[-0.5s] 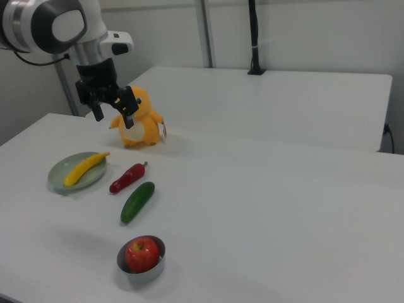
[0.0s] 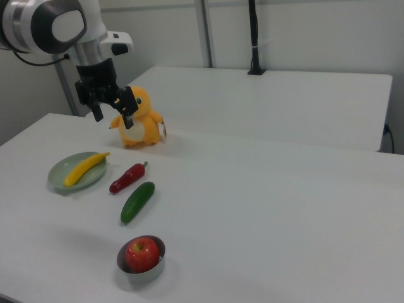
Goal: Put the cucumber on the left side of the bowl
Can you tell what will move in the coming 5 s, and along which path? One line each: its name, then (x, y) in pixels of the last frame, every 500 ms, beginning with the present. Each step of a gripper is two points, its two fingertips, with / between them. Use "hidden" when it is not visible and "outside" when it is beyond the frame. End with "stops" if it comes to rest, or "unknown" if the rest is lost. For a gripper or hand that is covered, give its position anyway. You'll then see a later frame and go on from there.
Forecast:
green cucumber: (138, 202) (138, 202) (138, 202) (138, 202) (138, 202) (137, 202) (136, 202) (135, 201) (123, 210) (107, 222) (95, 232)
gripper: (130, 127)/(103, 120) (130, 129)/(102, 123) (129, 151)/(101, 145) (143, 171)/(117, 166) (149, 190)/(124, 185) (149, 200)/(124, 196) (147, 203)/(126, 200) (143, 204)/(131, 202) (135, 205)/(122, 203) (113, 213)/(99, 210) (104, 240)/(89, 237)

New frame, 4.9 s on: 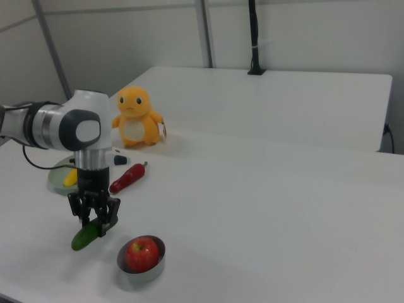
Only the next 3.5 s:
green cucumber: (94, 231) (100, 237) (105, 243) (110, 249) stops
gripper: (103, 236)/(88, 232) (111, 245)/(97, 242) (115, 246)/(97, 242) (118, 244)/(94, 239) (121, 209)/(94, 203) (111, 155)/(83, 149) (124, 139)/(96, 132) (137, 129)/(110, 123)

